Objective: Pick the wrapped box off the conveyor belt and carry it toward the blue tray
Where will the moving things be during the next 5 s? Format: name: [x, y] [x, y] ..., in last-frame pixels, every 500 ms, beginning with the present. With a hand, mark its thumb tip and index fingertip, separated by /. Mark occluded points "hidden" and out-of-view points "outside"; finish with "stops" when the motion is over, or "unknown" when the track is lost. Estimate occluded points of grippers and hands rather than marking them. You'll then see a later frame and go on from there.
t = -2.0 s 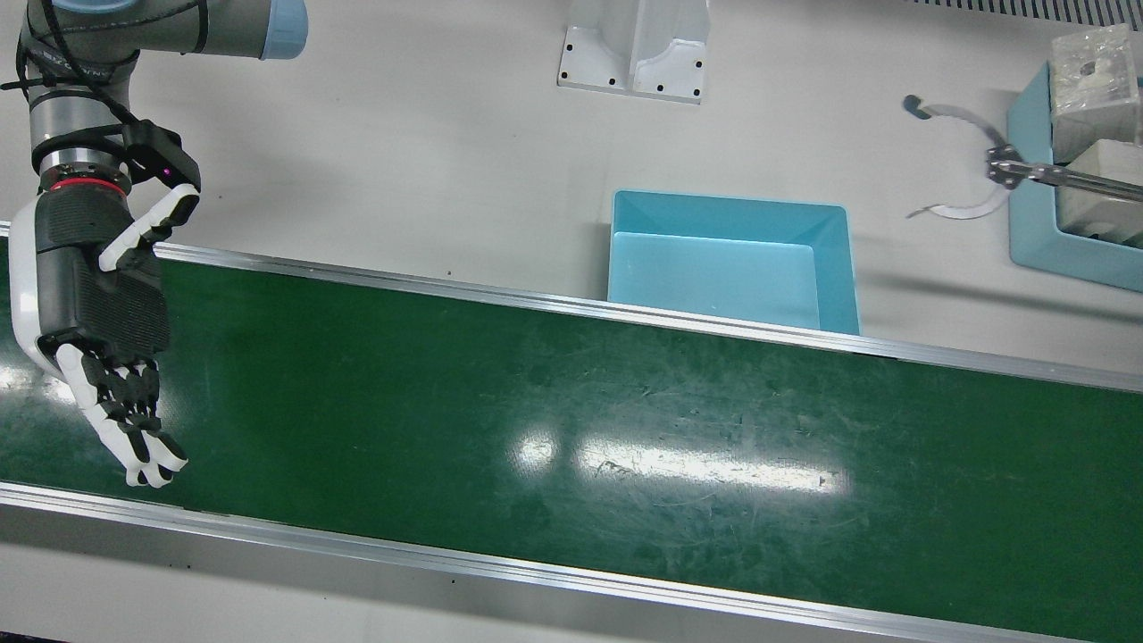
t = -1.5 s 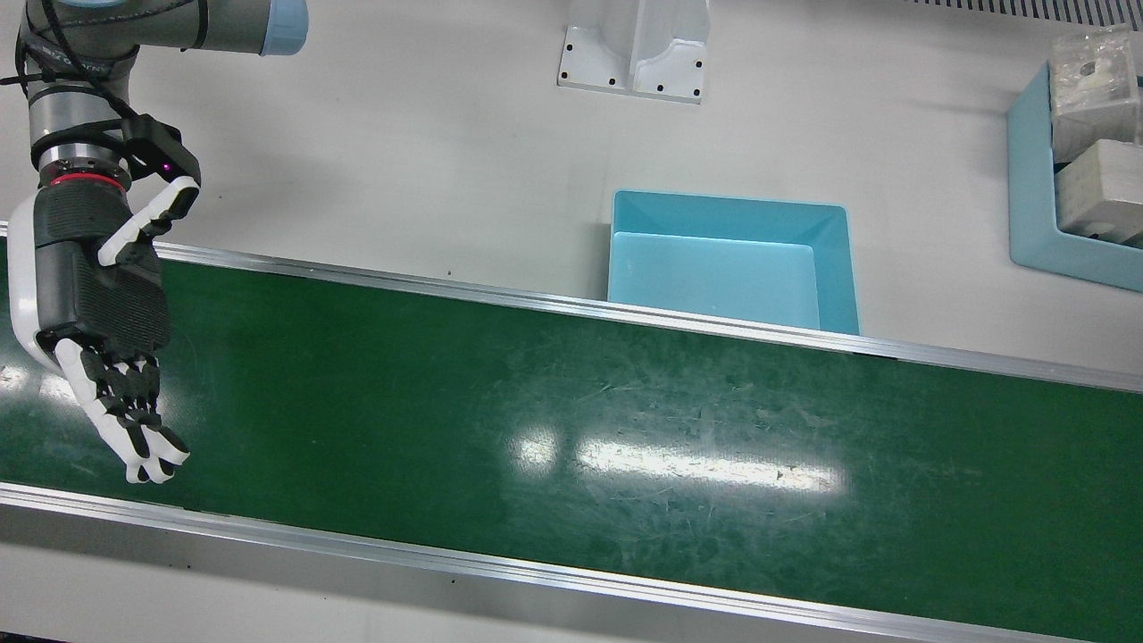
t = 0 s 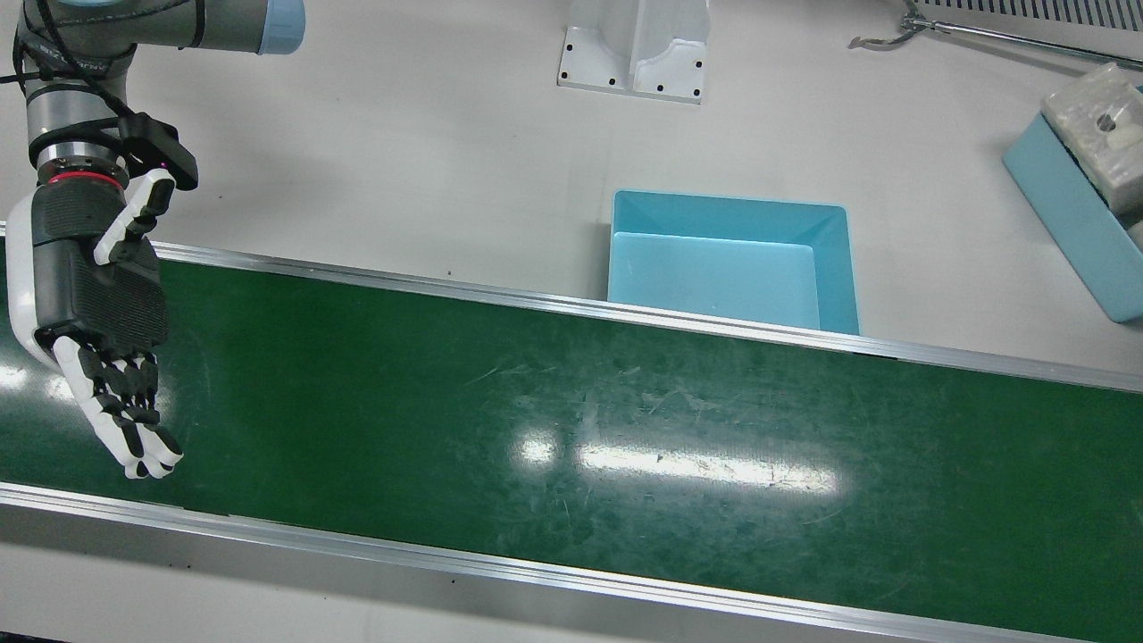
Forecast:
plastic-wrapped white box: [1102, 132] hidden hidden hidden hidden [1110, 501] [1090, 492] [1069, 484] [1049, 477] [1029, 470] [997, 463]
off-white box: [1138, 229] hidden hidden hidden hidden [1133, 331] [1130, 339] [1129, 345] [1130, 351] stops
blue plastic tray: [1089, 211] [1101, 233] [1113, 256] [1124, 279] [1119, 234] [1114, 198] [1113, 192] [1109, 184] [1100, 172] [1091, 161] [1085, 153]
five-fingered robot hand: [168, 175]/[179, 455] [176, 176]/[182, 452] [184, 176]/[186, 448] [192, 177]/[189, 445] [191, 172]/[186, 446] [188, 165]/[183, 444] [184, 157]/[181, 434] [191, 157]/[178, 428] [210, 167]/[174, 427] [229, 178]/[170, 426] [242, 180]/[169, 425]

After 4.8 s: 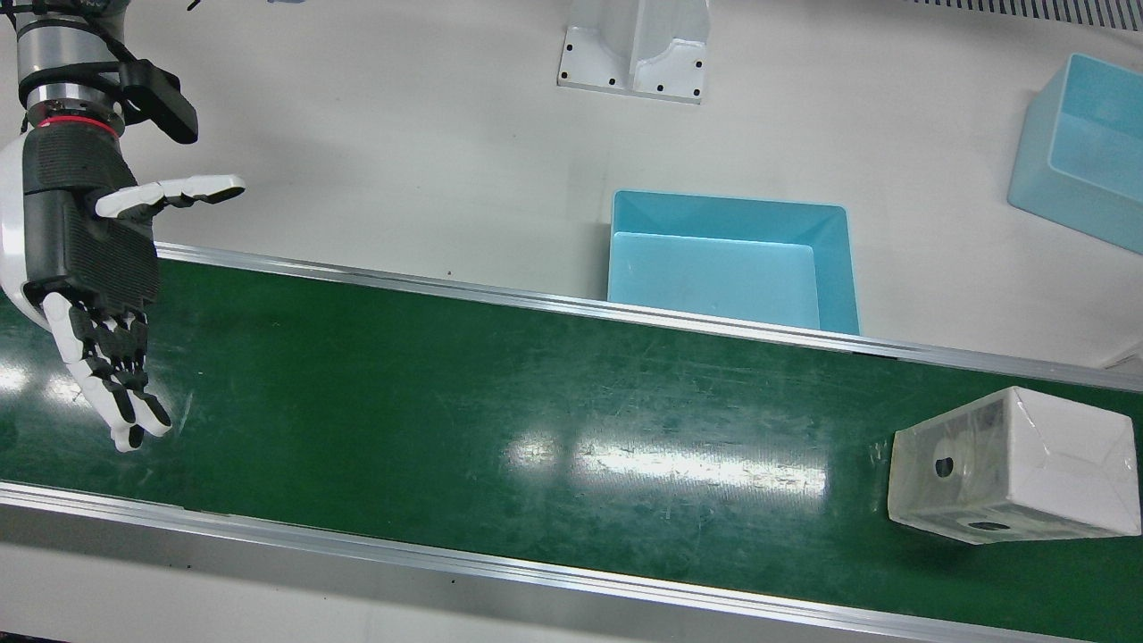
plastic-wrapped white box: [1016, 466] [967, 459] [921, 453] [875, 446] [828, 440] [783, 434] [741, 426] [693, 420] [644, 413] [595, 406] [545, 400]
blue plastic tray: [1086, 154] [1083, 152] [1053, 147] [967, 143] [859, 143] [782, 142] [743, 129] stops
metal reacher grabber tool: hidden [1107, 134] [1062, 140] [998, 143] [938, 144] [896, 146] [881, 141] [918, 113] [954, 86] [975, 70] [975, 70]
five-fingered robot hand: [241, 184]/[168, 425] [243, 174]/[171, 424] [238, 165]/[169, 421] [232, 154]/[167, 416] [235, 151]/[179, 416] [285, 168]/[240, 425] [416, 208]/[376, 441] [432, 225]/[391, 467] [448, 242]/[406, 492] [470, 261]/[428, 509] [502, 284]/[462, 513]

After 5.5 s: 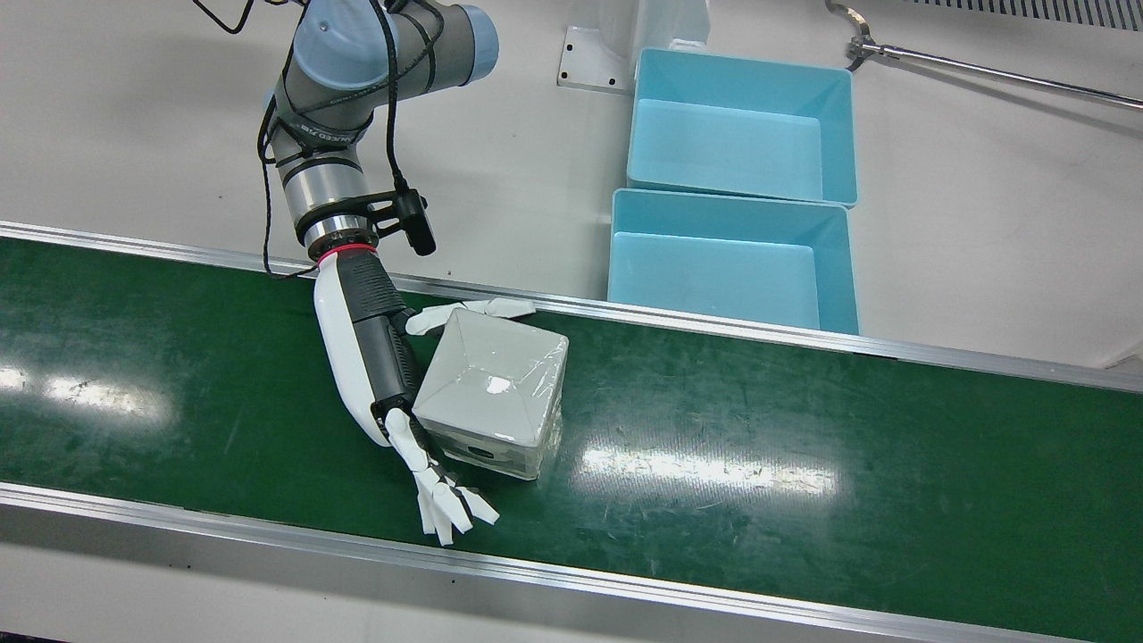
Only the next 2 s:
plastic-wrapped white box: [493, 393] [527, 315] [560, 237] [600, 171] [681, 178]
five-fingered robot hand: [534, 307]/[497, 518] [558, 230]/[530, 429] [583, 154]/[563, 341] [613, 90]/[602, 263] [679, 106]/[678, 254]

